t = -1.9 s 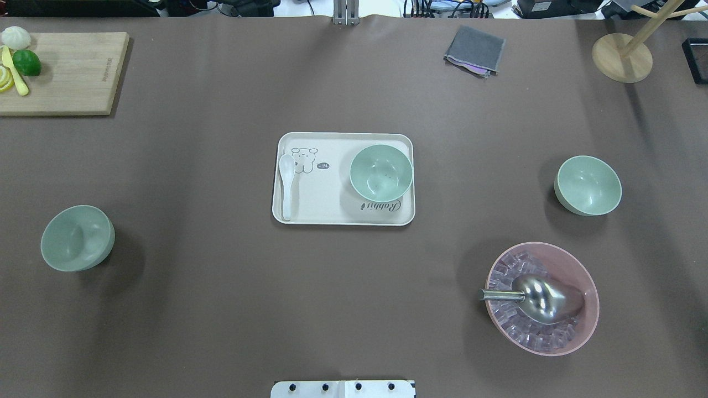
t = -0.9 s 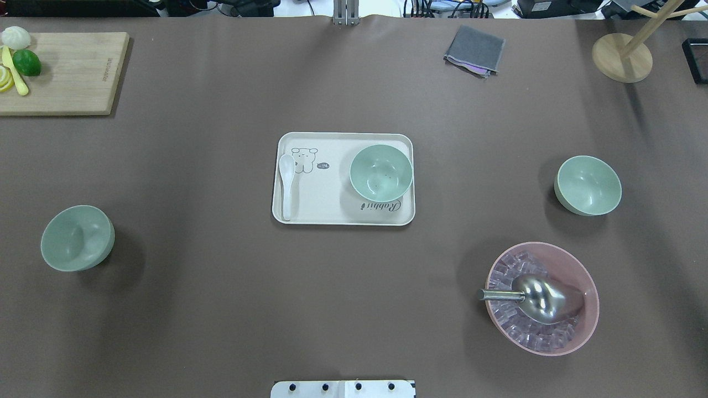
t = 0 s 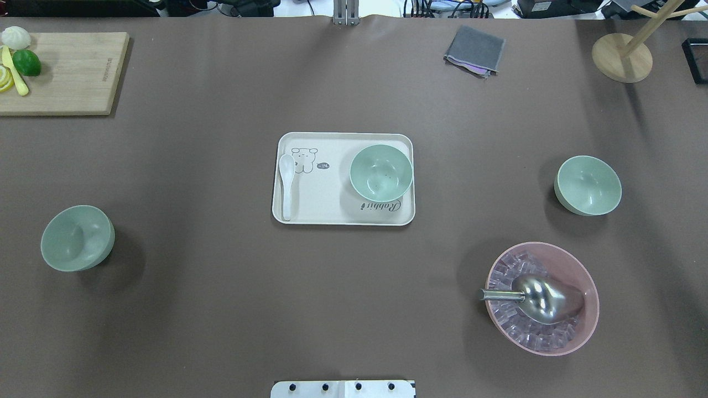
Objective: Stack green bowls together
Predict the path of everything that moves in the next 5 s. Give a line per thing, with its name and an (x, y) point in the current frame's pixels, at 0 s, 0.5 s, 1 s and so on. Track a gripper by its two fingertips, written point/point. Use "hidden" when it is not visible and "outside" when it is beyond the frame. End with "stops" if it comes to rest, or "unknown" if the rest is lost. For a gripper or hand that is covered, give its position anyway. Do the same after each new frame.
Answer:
green bowl: (77, 238) (77, 238) (77, 238) (77, 238) (77, 238) (77, 238) (78, 238) (79, 238) (82, 237) (88, 237) (97, 234)
robot's left gripper: outside outside outside outside outside/(27, 201) (16, 213)/(53, 224) (27, 223)/(60, 235) (42, 228)/(61, 235) (54, 228)/(65, 232) (61, 228)/(64, 229) (83, 223)/(85, 223)
robot's right gripper: outside outside outside outside (706, 175)/outside stops

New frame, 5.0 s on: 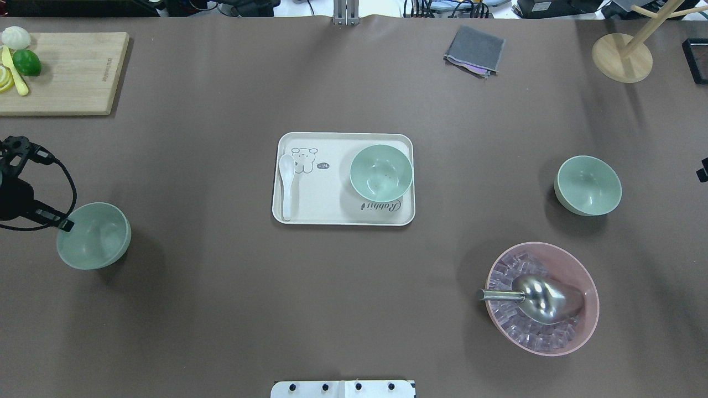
green bowl: (94, 235) (157, 198) (231, 169) (298, 163) (350, 159) (376, 159) (383, 162) (384, 165) (385, 170) stops
robot's left gripper: (82, 223)/(84, 224) (129, 193)/(130, 194) (202, 173)/(204, 173) (270, 176)/(272, 176) (321, 169)/(322, 169) (345, 168)/(346, 168) (352, 173)/(353, 172) (352, 174)/(354, 173) (354, 179)/(356, 179) stops

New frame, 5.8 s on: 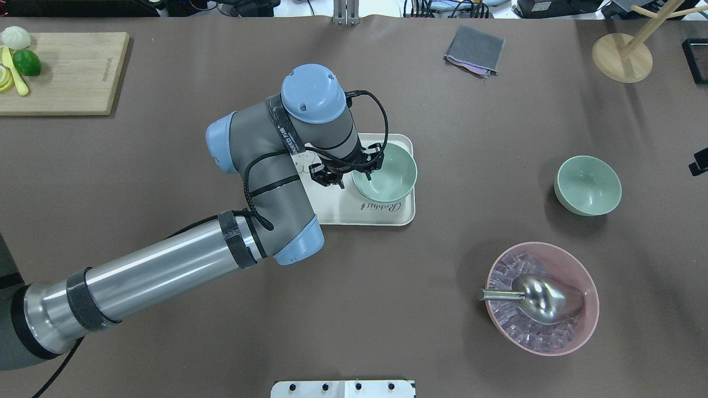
green bowl: (587, 186) (587, 186) (587, 186) (587, 186) (587, 186) (587, 186) (588, 186) (584, 177) (578, 166) (534, 126) (460, 113)
robot's left gripper: (347, 183)/(365, 178) (329, 168)/(370, 156) (218, 168)/(262, 165) (61, 154)/(104, 161) outside/(5, 159) outside outside outside outside outside outside
robot's right gripper: (695, 171)/outside (695, 171)/outside (683, 173)/outside (638, 173)/(682, 170) (613, 181)/(655, 181) (608, 188)/(647, 187) (611, 194)/(631, 193) (618, 190)/(620, 190) (609, 168)/(611, 168) (565, 132)/(567, 133) (491, 127)/(493, 128)

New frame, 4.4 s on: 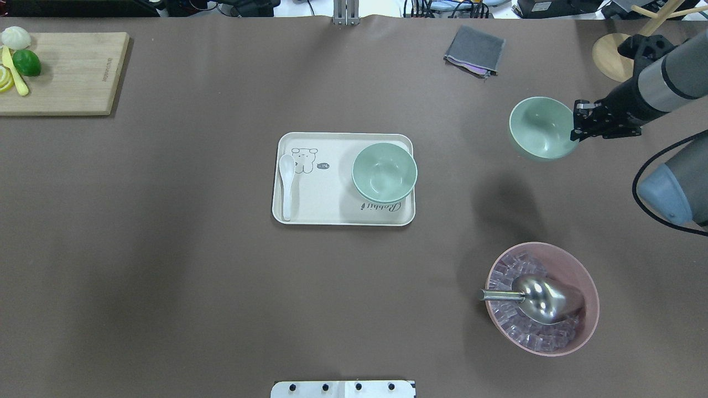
green bowl: (543, 128) (468, 113) (423, 135) (382, 159) (383, 165) stops
robot's right gripper: (572, 136)/(574, 137) (499, 125)/(501, 126) (438, 149)/(440, 150) (414, 171)/(415, 172) (413, 180)/(415, 181) stops

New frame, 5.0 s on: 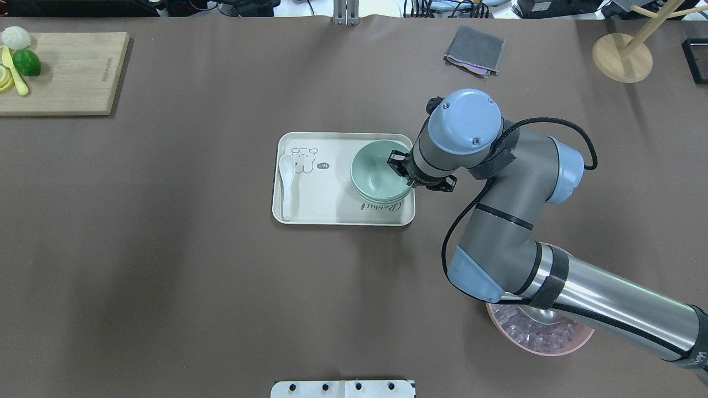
robot's right gripper: (412, 180)/(415, 181) (402, 170)/(428, 180) (425, 146)/(467, 160) (517, 120)/(563, 127) (666, 136)/outside outside outside outside outside outside outside

